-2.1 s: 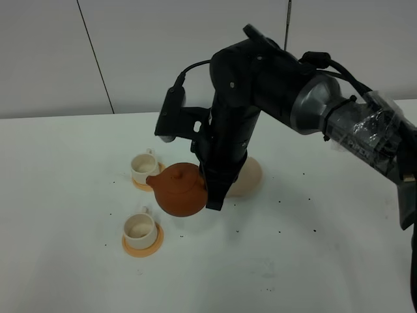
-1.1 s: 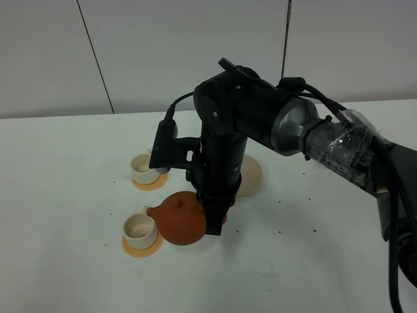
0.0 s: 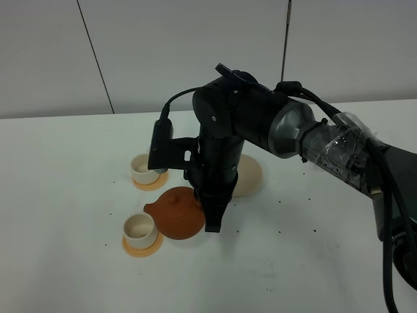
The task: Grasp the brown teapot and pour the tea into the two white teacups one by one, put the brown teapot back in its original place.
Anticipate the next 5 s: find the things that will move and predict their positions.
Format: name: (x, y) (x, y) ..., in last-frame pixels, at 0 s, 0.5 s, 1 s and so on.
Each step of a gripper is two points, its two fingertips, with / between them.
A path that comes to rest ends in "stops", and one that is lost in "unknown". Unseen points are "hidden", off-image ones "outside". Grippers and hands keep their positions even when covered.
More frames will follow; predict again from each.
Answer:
brown teapot: (180, 213) (180, 208) (181, 204) (181, 199) (176, 199) (171, 200) (170, 201) (172, 204) (170, 205) (168, 206) (171, 201)
black robot gripper: (212, 220)/(214, 209) (212, 215)/(214, 205) (212, 211)/(214, 200) (212, 206)/(214, 196) (207, 206)/(209, 195) (202, 206)/(204, 195) (201, 206)/(202, 195) (202, 207)/(203, 196) (200, 206)/(201, 196) (198, 205)/(200, 195) (200, 199)/(201, 189)

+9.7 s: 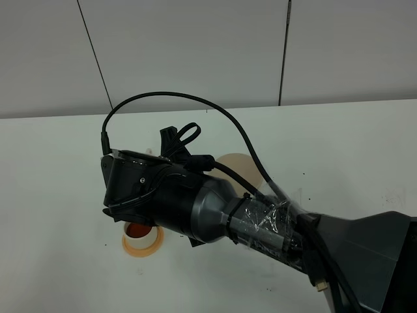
brown teapot: hidden hidden (166, 205) (170, 210) (159, 207) (150, 203) (152, 198) (157, 195) (162, 191) (168, 173) (170, 160)
black robot gripper: (199, 192)/(200, 182) (197, 194)/(199, 183) (195, 202)/(196, 191) (199, 210)/(201, 199) (190, 209)/(191, 198) (181, 208)/(183, 197) (183, 205)/(185, 195) (186, 203)/(189, 193) (191, 199)/(194, 188) (196, 183)/(198, 173) (195, 170)/(198, 161)

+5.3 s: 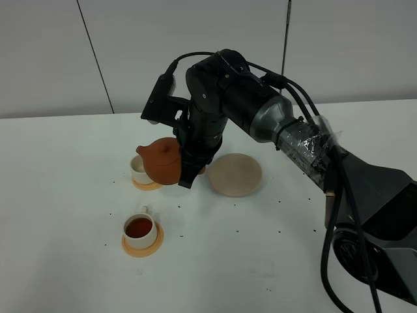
brown teapot: (167, 161) (181, 157) (183, 156) (182, 145) (175, 141) (176, 144) (180, 147) (175, 147) (172, 147) (172, 143) (170, 140)
black robot gripper: (192, 171)/(195, 162) (205, 167)/(207, 158) (207, 166)/(210, 157) (207, 154)/(209, 145) (202, 148)/(204, 139) (203, 148)/(205, 139) (207, 151)/(209, 142) (203, 147)/(205, 138) (199, 145)/(201, 136) (199, 140)/(201, 131) (197, 136)/(199, 127)

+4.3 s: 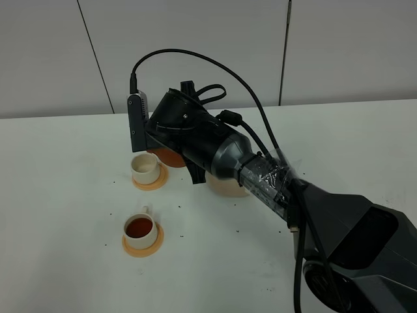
brown teapot: (173, 144) (171, 142) (169, 139) (166, 137) hidden hidden hidden hidden hidden (166, 140) (162, 145)
black robot gripper: (200, 142)/(202, 132) (198, 137)/(200, 128) (196, 133)/(197, 124) (194, 130)/(195, 121) (195, 124)/(196, 115) (197, 125)/(198, 115) (198, 125)/(199, 116) (199, 124)/(200, 115) (198, 125)/(200, 116) (194, 131)/(195, 122) (190, 135)/(191, 125)

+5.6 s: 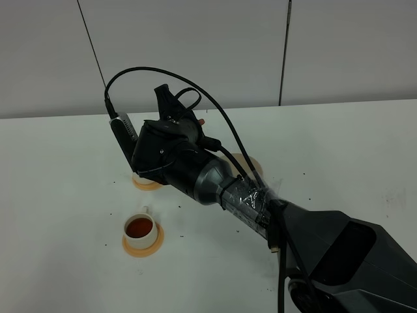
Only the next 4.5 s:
brown teapot: (164, 143) (166, 141) (167, 140) (167, 140) (167, 139) (168, 139) (168, 138) stops
black robot gripper: (192, 132)/(193, 123) (193, 129)/(194, 120) (194, 127)/(195, 118) (194, 127)/(195, 118) (194, 127)/(195, 117) (194, 126)/(196, 117) (195, 125)/(196, 116) (195, 125)/(196, 116) stops

